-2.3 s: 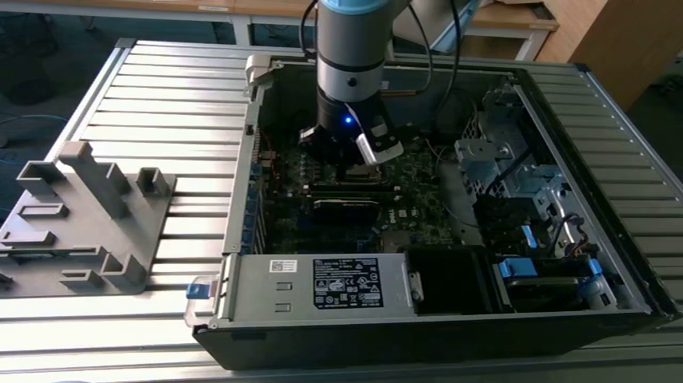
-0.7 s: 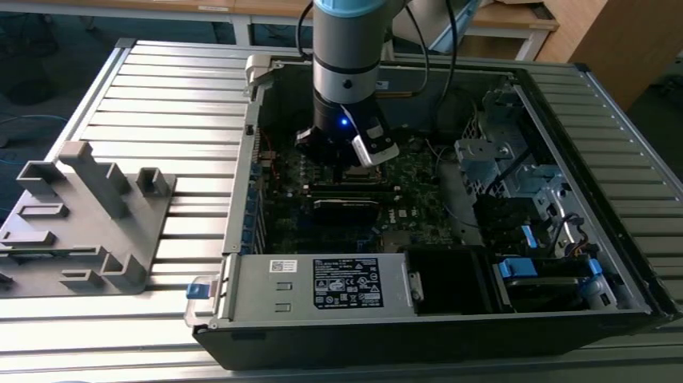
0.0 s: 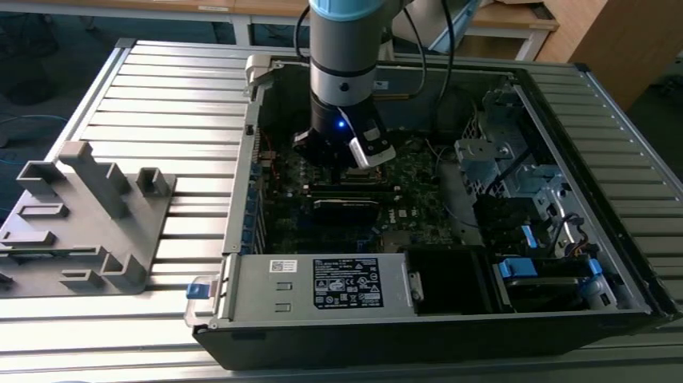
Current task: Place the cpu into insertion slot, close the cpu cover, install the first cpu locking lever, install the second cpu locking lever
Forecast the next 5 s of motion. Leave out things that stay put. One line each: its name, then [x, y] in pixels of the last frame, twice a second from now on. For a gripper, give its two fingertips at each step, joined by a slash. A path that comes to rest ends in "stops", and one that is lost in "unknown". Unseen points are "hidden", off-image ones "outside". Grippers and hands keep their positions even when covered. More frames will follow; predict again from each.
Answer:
gripper: [341, 182]/[340, 182] [339, 183]/[339, 183] [338, 184]/[338, 184] [338, 181]/[338, 181] [338, 182]/[337, 182] [337, 182]/[337, 182] [337, 182]/[337, 182] [337, 180]/[337, 180] [338, 175]/[337, 175] [342, 175]/[341, 175] [354, 175]/[354, 175]

